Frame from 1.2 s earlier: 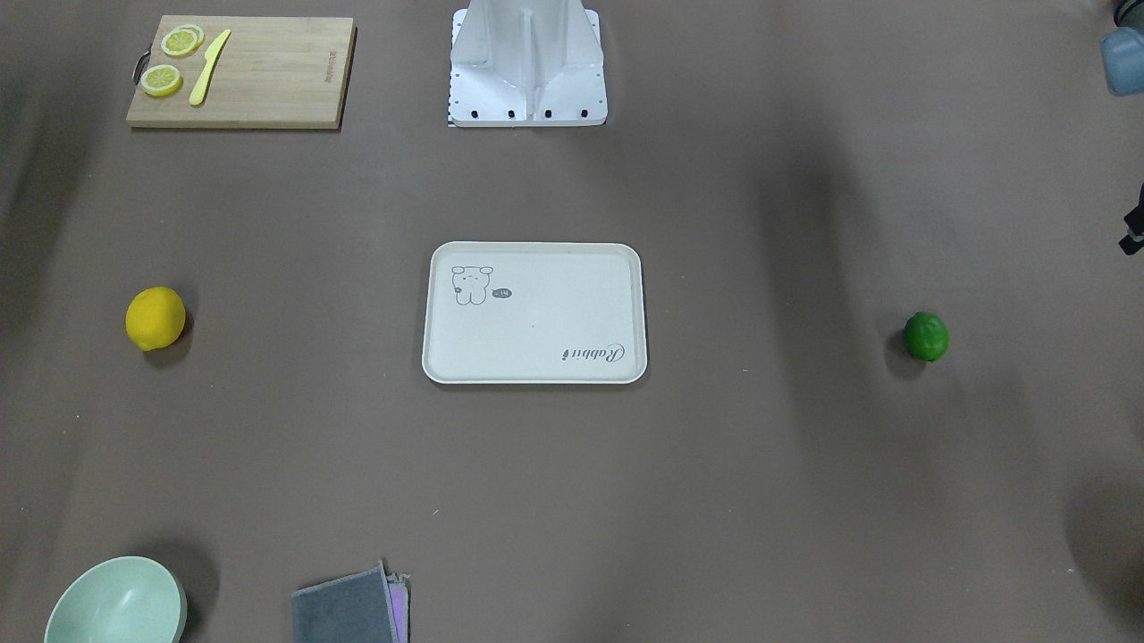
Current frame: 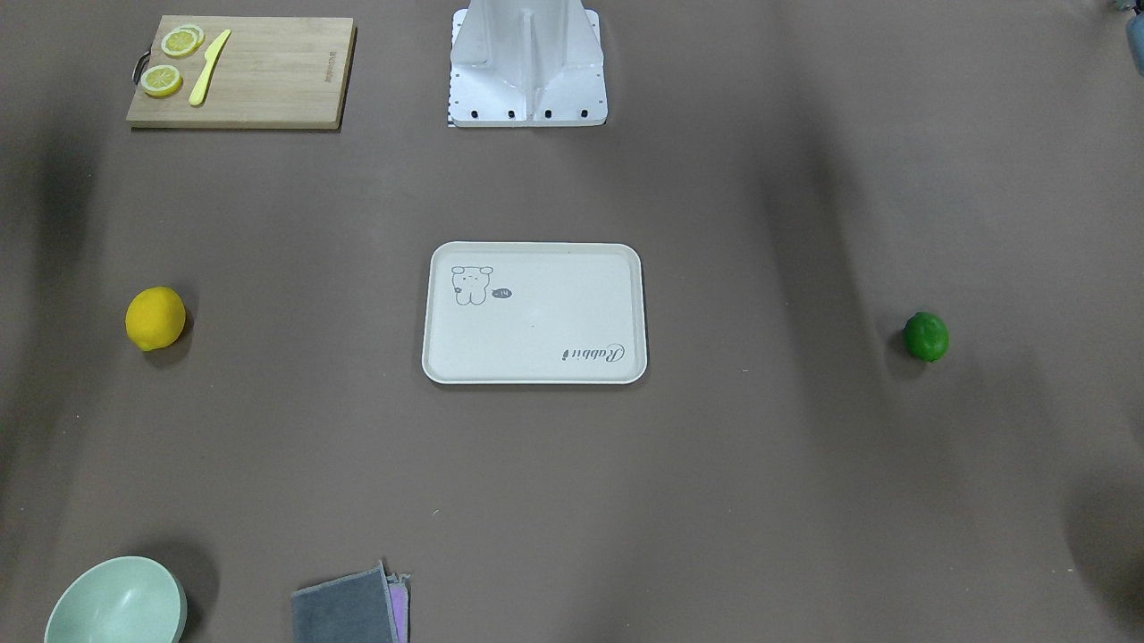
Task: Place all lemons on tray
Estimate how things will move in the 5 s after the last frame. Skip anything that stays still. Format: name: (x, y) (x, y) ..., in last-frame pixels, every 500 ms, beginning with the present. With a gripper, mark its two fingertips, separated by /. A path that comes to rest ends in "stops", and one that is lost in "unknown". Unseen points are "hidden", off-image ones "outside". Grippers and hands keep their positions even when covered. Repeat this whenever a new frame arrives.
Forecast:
yellow lemon: (155, 318) (155, 318) (155, 318) (155, 318) (155, 318) (155, 319) (155, 320) (201, 321) (250, 323) (351, 314) (446, 306)
robot's left gripper: outside outside outside outside/(1133, 268) (1079, 336)/(1008, 337) (1018, 368)/(951, 365) (995, 367)/(930, 363) (974, 361)/(913, 356) (957, 353)/(899, 348) (943, 343)/(890, 339) (923, 330)/(891, 327)
robot's right gripper: outside (42, 310)/outside (103, 328)/(30, 334) (162, 319)/(93, 329) (174, 313)/(107, 323) (180, 312)/(114, 322) (184, 311)/(127, 319) (193, 306)/(149, 314) (269, 309)/(225, 325) (400, 283)/(362, 308) (458, 284)/(424, 315)

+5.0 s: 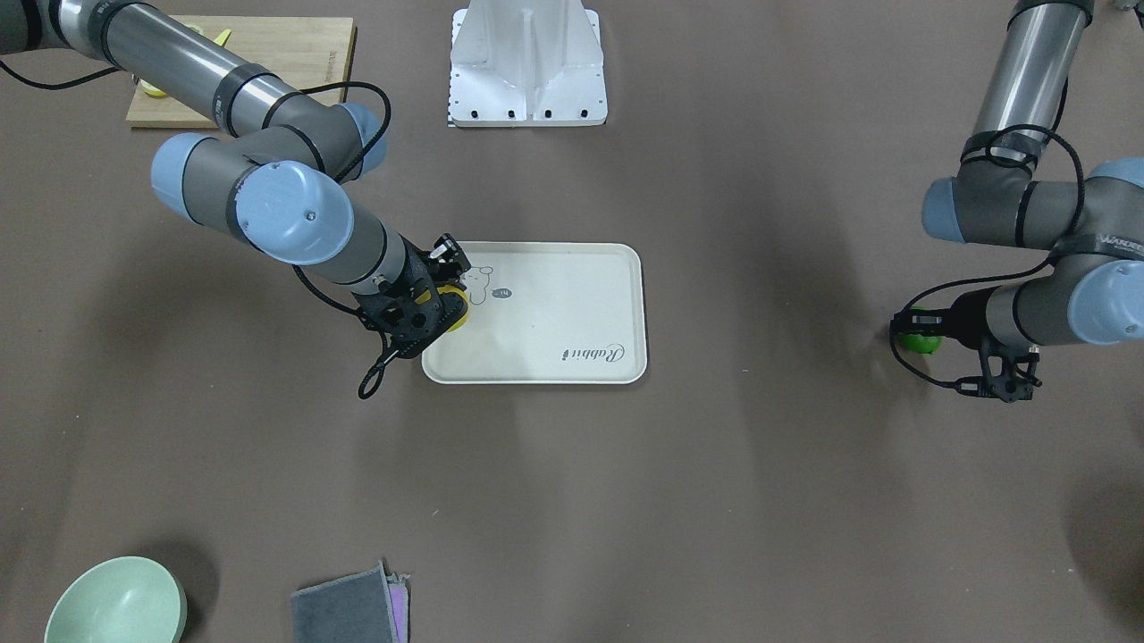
yellow lemon: (445, 305) (454, 308) (463, 311) stops
green lemon: (921, 332) (865, 324) (810, 317) (747, 309) (657, 299) (592, 295) (582, 300) (584, 306) (591, 311) (598, 317) (599, 318)
robot's left gripper: (923, 331)/(889, 328) (922, 318)/(892, 316) (855, 319)/(823, 311) (735, 309)/(705, 298) (643, 305)/(612, 294) (590, 296)/(559, 284) (599, 298)/(551, 279) (657, 305)/(599, 286) (810, 316)/(743, 302) (1124, 291)/(1038, 278) outside
robot's right gripper: (457, 284)/(423, 314) (463, 287)/(433, 319) (466, 285)/(437, 316) (473, 278)/(430, 324) (429, 295)/(380, 341) (303, 295)/(249, 338) (211, 296)/(152, 335) (83, 303)/(9, 322) outside outside outside

